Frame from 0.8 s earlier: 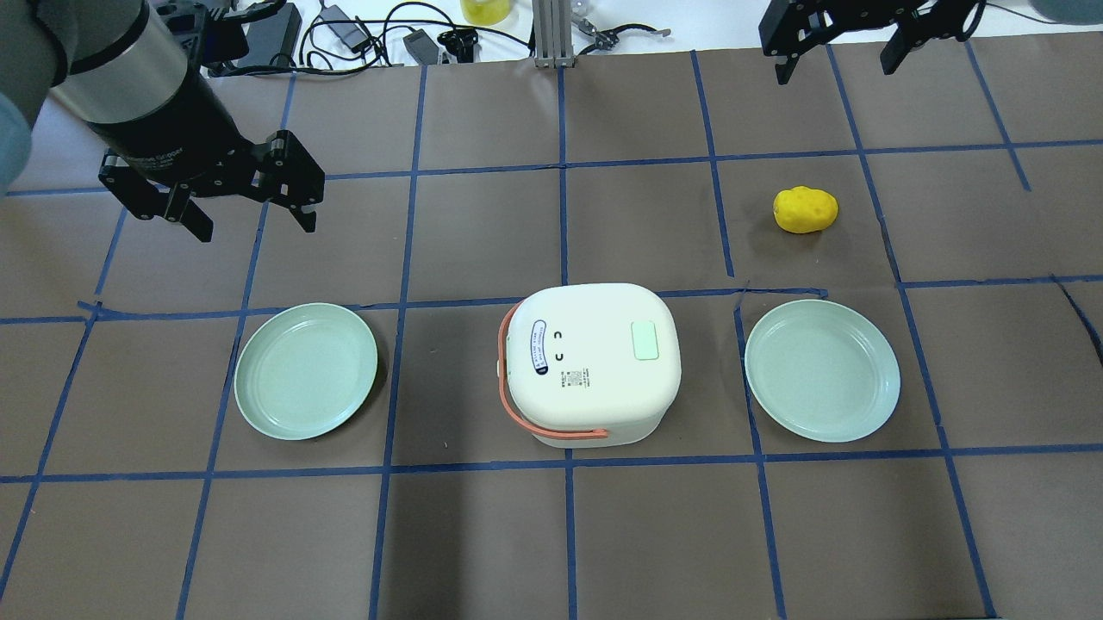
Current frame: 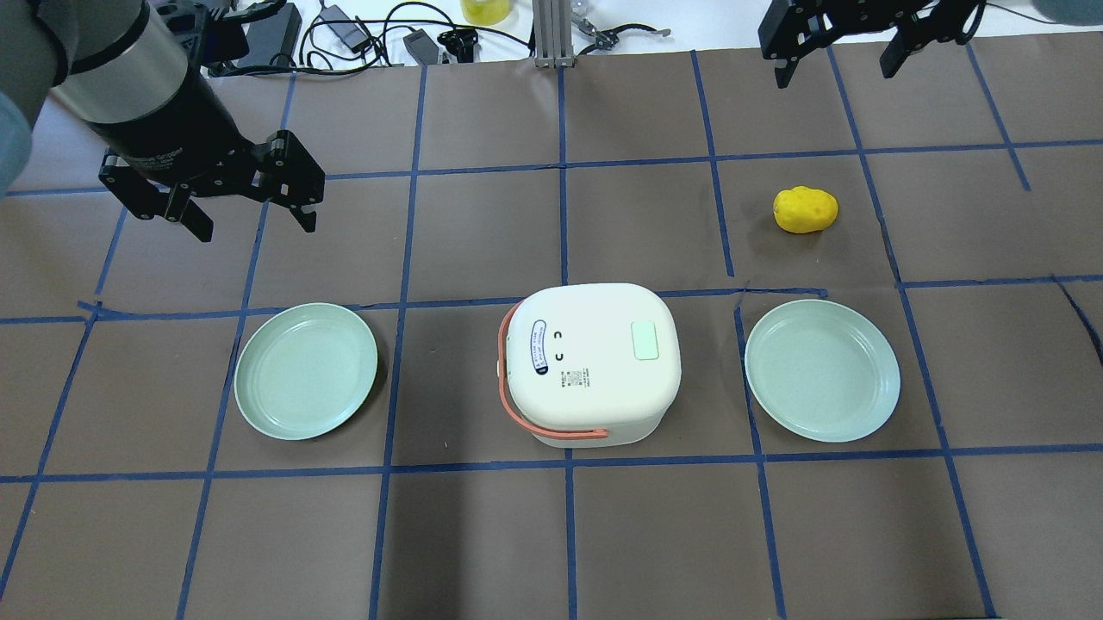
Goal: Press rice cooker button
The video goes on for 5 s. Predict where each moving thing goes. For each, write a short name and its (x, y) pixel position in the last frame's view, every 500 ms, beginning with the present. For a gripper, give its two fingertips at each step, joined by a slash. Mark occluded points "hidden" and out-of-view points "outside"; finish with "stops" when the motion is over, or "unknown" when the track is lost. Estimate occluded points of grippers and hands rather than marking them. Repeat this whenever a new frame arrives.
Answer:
white rice cooker lid: (593, 356) (593, 356) (593, 356) (593, 356) (593, 356) (593, 356) (593, 357) (593, 358) (583, 344) (567, 330) (510, 322)
robot's right gripper: (784, 78)/(882, 69) (783, 81)/(881, 73) (782, 83)/(879, 75) (747, 154)/(815, 146) (698, 268)/(710, 266) (661, 307)/(670, 305) (651, 319)/(660, 318) (647, 333)/(655, 332) (638, 315)/(667, 310) (660, 225)/(748, 216) (755, 126)/(851, 122)

